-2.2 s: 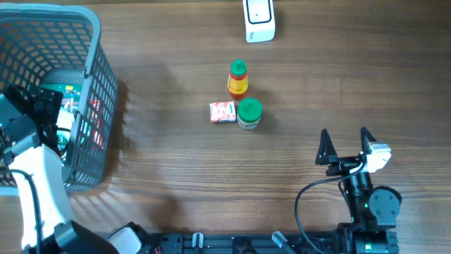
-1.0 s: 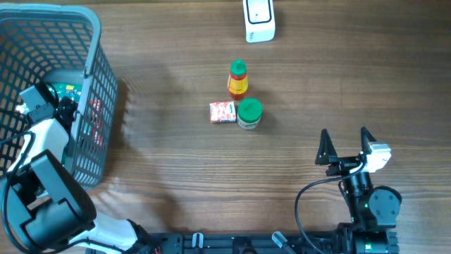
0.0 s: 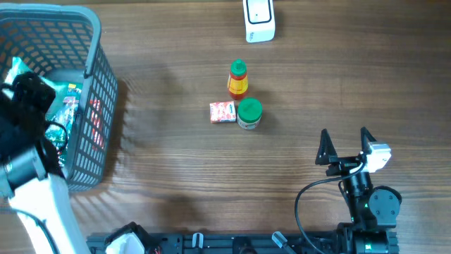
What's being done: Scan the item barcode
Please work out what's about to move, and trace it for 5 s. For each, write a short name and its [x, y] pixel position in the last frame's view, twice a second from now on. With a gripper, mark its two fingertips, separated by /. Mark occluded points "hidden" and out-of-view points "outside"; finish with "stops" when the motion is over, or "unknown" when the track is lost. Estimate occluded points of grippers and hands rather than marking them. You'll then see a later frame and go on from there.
light teal wipes packet: [30, 83] [106, 69] [226, 68] [296, 103] [284, 118] [280, 121] stops
robot's left gripper: [24, 91]/[32, 78] [101, 59]/[113, 53] [228, 50]/[241, 50] [289, 94]/[304, 96] [277, 110]/[292, 112] [279, 100]/[313, 107] [179, 49]/[225, 42] [11, 75]/[45, 39] [40, 113]/[63, 83] [65, 122]/[94, 104] [75, 109]/[107, 108]

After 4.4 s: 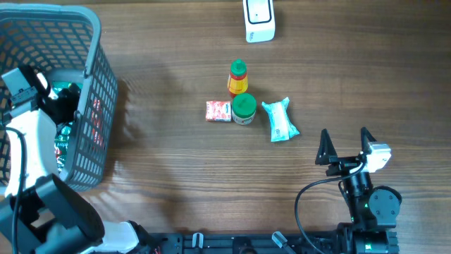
dark green gloves packet: [51, 133] [56, 134] [60, 134] [61, 135] [59, 135] [58, 134] [54, 133] [52, 128] [18, 89] [26, 61] [95, 51]
red stick sachet: [96, 123] [99, 126] [101, 128] [99, 127] [87, 130] stops
robot's left gripper: [63, 123]/[88, 102] [75, 109]/[107, 107] [67, 115]/[101, 115] [64, 120]/[98, 120] [52, 123]/[84, 122] [42, 124]/[78, 122] [39, 127]/[67, 125] [64, 125]/[70, 124] [36, 102]/[36, 102] outside [101, 29]/[101, 29]

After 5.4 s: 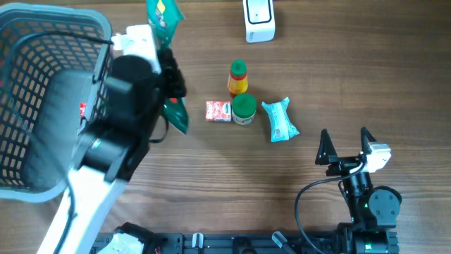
dark green gloves packet: [168, 65] [188, 103] [186, 119] stops
red stick sachet: [86, 129] [86, 129] [86, 129] hidden hidden [86, 129] [86, 129] [72, 114] [35, 77] [92, 53] [222, 61]
robot's left gripper: [169, 56]/[169, 56] [188, 96]/[188, 96] [180, 99]/[198, 84] [116, 45]/[160, 27] outside/[16, 56] [53, 117]/[87, 105] [75, 134]/[103, 125] [90, 129]/[90, 129] [36, 80]/[36, 80] [100, 54]/[100, 54] [233, 58]/[233, 58]

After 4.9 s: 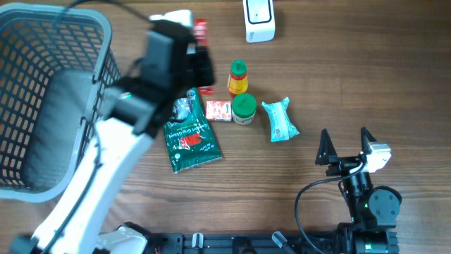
red stick sachet: [203, 57] [300, 75] [296, 105] [297, 106] stops
robot's left gripper: [208, 56]/[208, 56] [302, 74]/[302, 74] [300, 99]/[300, 99] [291, 101]/[313, 98] [260, 66]/[296, 82] outside/[225, 12] outside/[208, 29] [99, 27]/[167, 60] outside/[77, 94] outside/[31, 205] outside/[27, 220]
robot's right gripper: [324, 131]/[360, 128] [324, 131]/[360, 128] [324, 131]/[360, 128] [324, 131]/[360, 128] [324, 131]/[360, 128] [324, 131]/[360, 128] [324, 131]/[360, 128] [326, 128]/[348, 131] [305, 142]/[316, 139] [294, 155]/[302, 147] [311, 141]/[334, 148]

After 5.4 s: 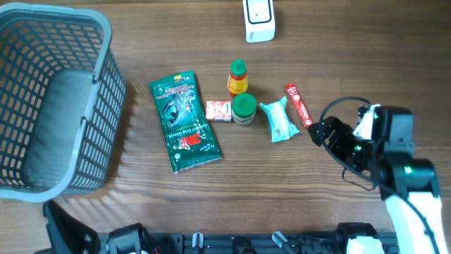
robot's left gripper: outside/[40, 191] outside/[42, 188] outside/[43, 188] outside/[43, 188] outside/[65, 168] [17, 178]/[88, 164] [25, 216]/[97, 200] stops
robot's right gripper: [310, 128]/[335, 148] [281, 117]/[296, 124] [272, 121]/[273, 122] [274, 121]/[274, 122] [285, 110]/[289, 114] [285, 118]/[289, 123] [281, 104]/[293, 118] [277, 102]/[303, 113] [265, 103]/[289, 106] [268, 104]/[287, 109] [274, 109]/[275, 110]

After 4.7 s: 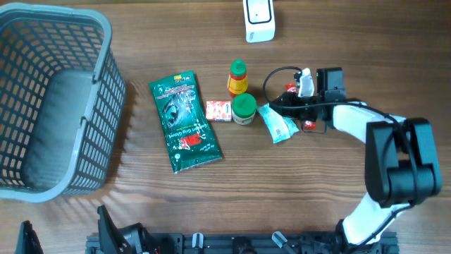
light teal wipes packet: [278, 121] [288, 123] [321, 117] [326, 73] [322, 27] hidden hidden hidden hidden hidden [450, 83]
red sauce bottle with green cap: [238, 80] [238, 80] [238, 80] [238, 80] [238, 80] [237, 80] [235, 83] [231, 88] [227, 86] [225, 82] [225, 82]
robot's left gripper: [25, 216]/[98, 200] [25, 216]/[98, 200] [25, 216]/[98, 200] [25, 216]/[98, 200] [25, 215]/[98, 200] [26, 215]/[98, 200] [66, 217]/[123, 206] [85, 226]/[136, 216] stops
robot's right gripper: [271, 106]/[279, 108] [289, 110]/[289, 110] [327, 100]/[328, 101] [340, 78]/[342, 78] [324, 12]/[326, 12] outside outside outside outside outside outside

